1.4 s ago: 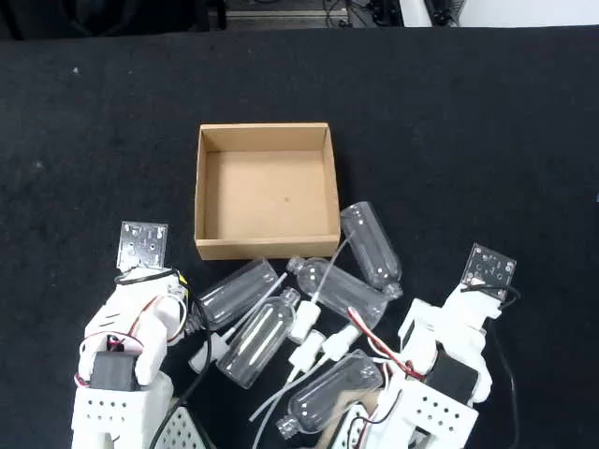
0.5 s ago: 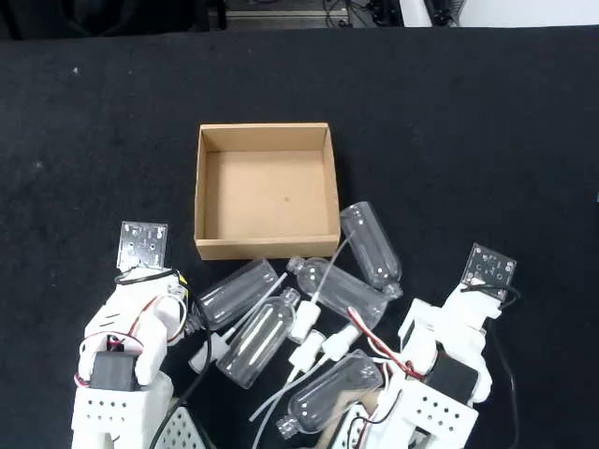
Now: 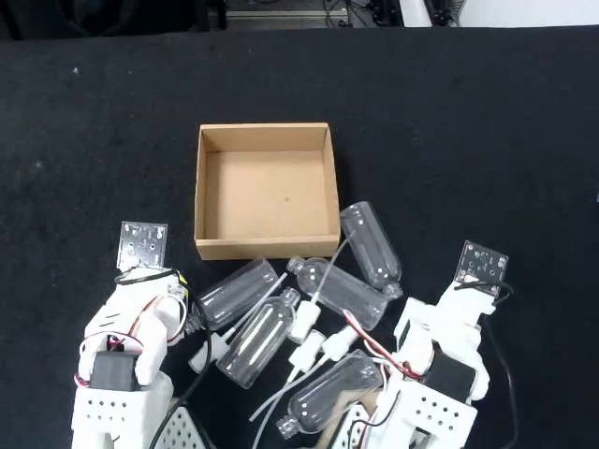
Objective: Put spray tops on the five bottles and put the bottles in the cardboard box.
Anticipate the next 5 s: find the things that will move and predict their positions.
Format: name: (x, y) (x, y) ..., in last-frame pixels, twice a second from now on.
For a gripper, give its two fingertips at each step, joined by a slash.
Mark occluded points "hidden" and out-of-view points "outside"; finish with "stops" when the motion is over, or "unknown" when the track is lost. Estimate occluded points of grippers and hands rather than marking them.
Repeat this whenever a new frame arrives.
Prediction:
clear plastic bottle: (232, 296) (232, 296) (232, 296) (232, 296) (232, 296) (233, 296) (241, 297) (251, 298) (242, 293) stops
left gripper: (170, 283)/(179, 282) (167, 264)/(177, 263) (163, 245)/(175, 244) (168, 245)/(183, 247) (197, 275)/(216, 288) (217, 296)/(235, 319) (224, 300)/(240, 328) (227, 305)/(241, 332) (195, 305)/(206, 329) (184, 296)/(193, 322) (208, 286)/(224, 313)
right gripper: (441, 304)/(448, 307) (446, 285)/(454, 287) (452, 267)/(461, 267) (471, 247)/(483, 246) (429, 259)/(440, 257) (391, 275)/(400, 273) (374, 296)/(384, 293) stops

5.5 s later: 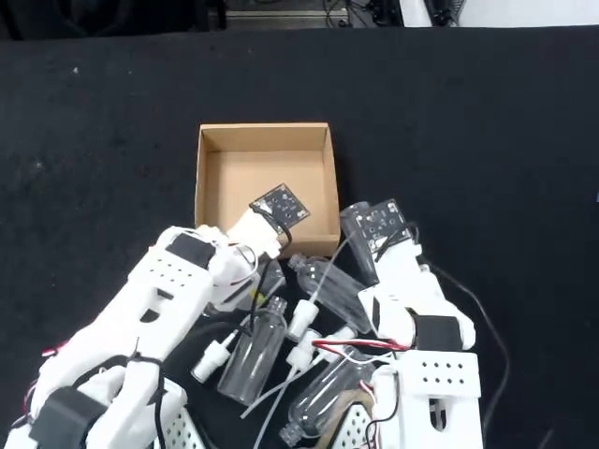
clear plastic bottle: (238, 291) (218, 292) (197, 292) (155, 290) (87, 283) (45, 278) (57, 276) (97, 262) (108, 258) (89, 268) (83, 279)
left gripper: (239, 277)/(263, 303) (220, 279)/(241, 306) (202, 280)/(218, 308) (156, 279)/(172, 304) (76, 271)/(108, 278) (28, 267)/(69, 263) (7, 286)/(49, 291) (41, 282)/(82, 286) (66, 228)/(111, 226) (49, 219)/(91, 210) (9, 231)/(32, 247)

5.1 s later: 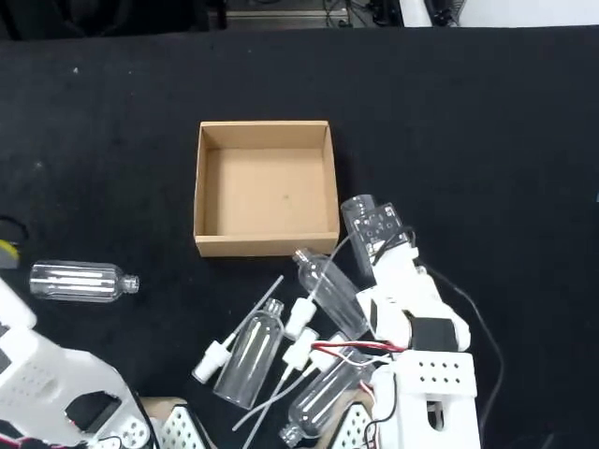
clear plastic bottle: (82, 282) (82, 282) (85, 279) (91, 277) (95, 279) (52, 300) (51, 300) (52, 301) (51, 300) (52, 295) (26, 291)
left gripper: (0, 234)/(19, 256) (44, 243)/(62, 284) (64, 258)/(81, 298) (72, 268)/(93, 307) (73, 273)/(95, 311) (35, 299)/(65, 339) (32, 299)/(61, 338) (33, 298)/(64, 336) (32, 298)/(64, 335) (33, 295)/(61, 328) (9, 295)/(50, 316)
right gripper: (371, 298)/(380, 296) (371, 298)/(380, 296) (371, 298)/(380, 296) (371, 298)/(380, 296) (371, 298)/(380, 296) (371, 298)/(380, 296) (371, 298)/(380, 296) (371, 298)/(380, 296) (371, 298)/(380, 296) (371, 297)/(380, 294) (326, 303)/(334, 296)

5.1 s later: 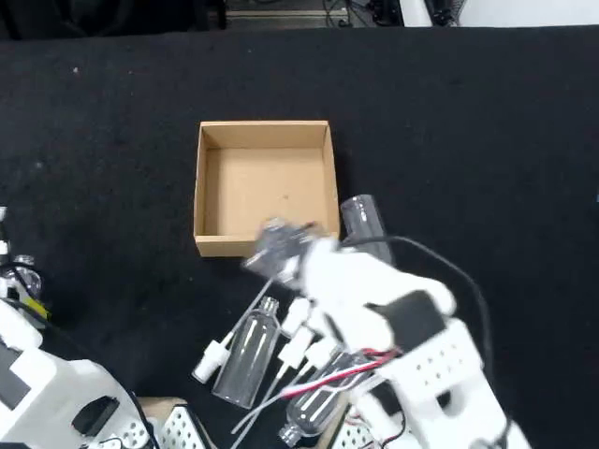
clear plastic bottle: (248, 355) (249, 355) (254, 355) (256, 354) (256, 354) (256, 354) (256, 354) (256, 354) (255, 359) (252, 367) (252, 367)
right gripper: (315, 304)/(322, 297) (225, 313)/(227, 299) (214, 352)/(219, 324) (214, 369)/(219, 337) (212, 369)/(215, 343) (208, 353)/(212, 325) (211, 354)/(219, 326) (209, 364)/(217, 343) (202, 356)/(209, 337) (192, 334)/(197, 315) (182, 325)/(189, 307)

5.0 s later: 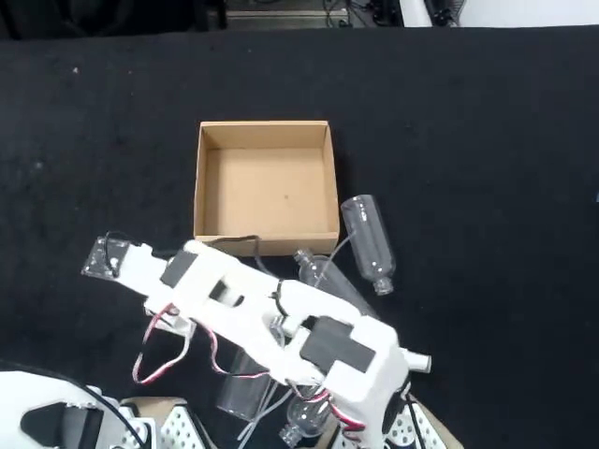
clear plastic bottle: hidden hidden hidden hidden hidden hidden hidden (104, 183) (188, 187) (214, 197) (219, 199)
white spray top: hidden (200, 312) (198, 310) (195, 308) (191, 311) hidden (245, 123) (294, 69) (298, 61) (285, 55) (265, 71)
left gripper: outside outside outside outside outside outside outside (94, 186)/(144, 192) (177, 190)/(223, 196) (202, 193)/(248, 201) (207, 194)/(253, 202)
right gripper: (182, 325)/(189, 307) (175, 321)/(182, 303) (172, 319)/(179, 301) (170, 316)/(176, 298) (161, 289)/(169, 270) (175, 210)/(198, 189) (222, 127)/(259, 108) (270, 68)/(310, 55) (275, 57)/(319, 48) (264, 42)/(308, 38) (243, 57)/(288, 55)

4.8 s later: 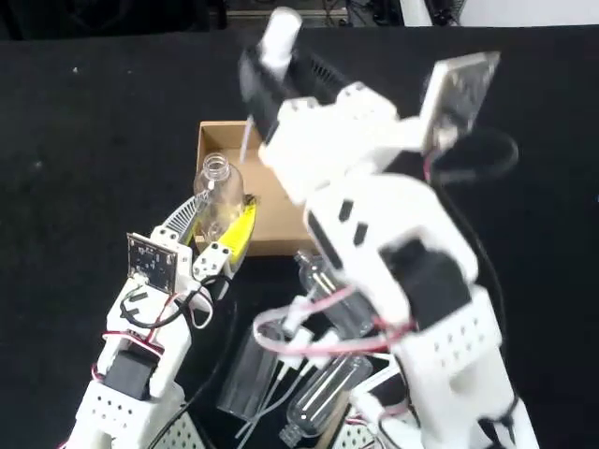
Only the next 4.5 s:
clear plastic bottle: (219, 199) (219, 199) (219, 199) (219, 200) (228, 205) (242, 211) (256, 217) (276, 229) (288, 236) (287, 234)
white spray top: (271, 65) (256, 80) (235, 109) (217, 146) (222, 165) (237, 171) (252, 178) (276, 191) (291, 199) (290, 198)
left gripper: (207, 194)/(253, 202) (207, 194)/(253, 202) (209, 194)/(254, 203) (207, 194)/(253, 204) (214, 198)/(259, 210) (227, 205)/(270, 219) (241, 211)/(282, 229) (262, 221)/(304, 243) (276, 227)/(319, 250) (274, 226)/(319, 247)
right gripper: (248, 52)/(294, 51) (235, 64)/(279, 63) (214, 105)/(257, 94) (200, 150)/(243, 127) (206, 176)/(250, 149) (219, 196)/(266, 167) (233, 216)/(281, 185) (251, 235)/(305, 198) (262, 243)/(321, 206) (261, 241)/(321, 206)

